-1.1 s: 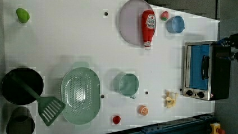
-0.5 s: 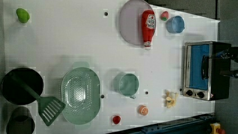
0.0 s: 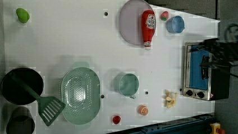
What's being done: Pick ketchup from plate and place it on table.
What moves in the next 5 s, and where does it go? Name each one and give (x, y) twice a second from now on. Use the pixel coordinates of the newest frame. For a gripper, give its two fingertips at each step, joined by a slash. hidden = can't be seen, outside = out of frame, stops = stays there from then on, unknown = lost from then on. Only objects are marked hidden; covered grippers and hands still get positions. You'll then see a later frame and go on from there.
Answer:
red ketchup bottle: (148, 28) (148, 28) (148, 28) (148, 28) (148, 27) (148, 26) (150, 25) (164, 30) (191, 40) (190, 54) (165, 68)
robot gripper: (187, 50)/(201, 65) (174, 45)/(188, 57) (162, 41)/(174, 48) (149, 36)/(161, 40) (143, 31)/(154, 33) (142, 27)/(152, 29) (143, 26)/(153, 27) (157, 30)/(167, 32) (183, 40)/(193, 42) (183, 54)/(192, 56) (159, 68)/(168, 71)

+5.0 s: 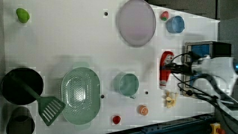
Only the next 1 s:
red ketchup bottle: (166, 68) (156, 70) (155, 71)
robot gripper: (160, 68)/(168, 70) (151, 70)/(161, 73) (159, 60)/(170, 65)

